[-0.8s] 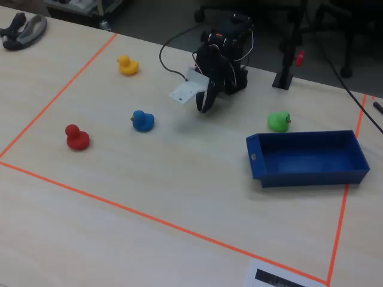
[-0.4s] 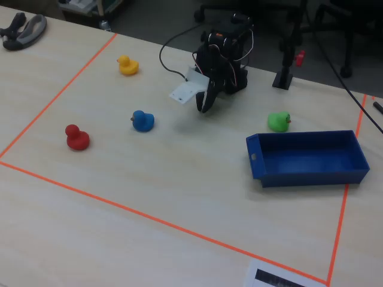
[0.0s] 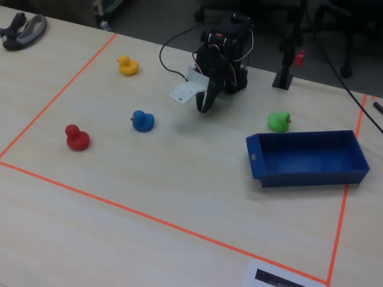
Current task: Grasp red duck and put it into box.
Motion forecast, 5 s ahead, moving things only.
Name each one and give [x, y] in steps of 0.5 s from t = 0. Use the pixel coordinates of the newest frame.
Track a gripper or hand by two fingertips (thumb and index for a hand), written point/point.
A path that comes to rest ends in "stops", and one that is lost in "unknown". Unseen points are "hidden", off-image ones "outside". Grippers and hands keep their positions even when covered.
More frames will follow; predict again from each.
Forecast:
red duck: [77, 138] [77, 138] [77, 138] [77, 138] [77, 138] [77, 138] [77, 138] [76, 137] [72, 134] [135, 119] [228, 113]
human hand: outside outside outside outside outside [374, 149]/[378, 164] [364, 154]/[366, 168] [358, 162]/[358, 178] [356, 162]/[357, 178] outside outside
gripper: [202, 112]/[202, 112] [202, 112]/[202, 112] [203, 112]/[203, 113] [154, 83]/[162, 88] [87, 83]/[101, 101] [62, 106]/[71, 126] [61, 125]/[69, 144] [64, 131]/[70, 149] [64, 135]/[65, 140] [74, 122]/[74, 124] [241, 119]/[244, 120]

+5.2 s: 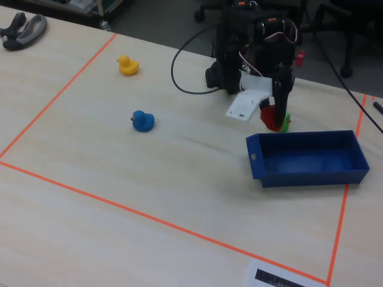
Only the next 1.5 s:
red duck: [272, 118] [312, 142] [316, 153] [316, 153]
gripper: [270, 124]/[273, 125] [310, 142]/[315, 143] [299, 151]/[334, 157] [195, 110]/[195, 110]

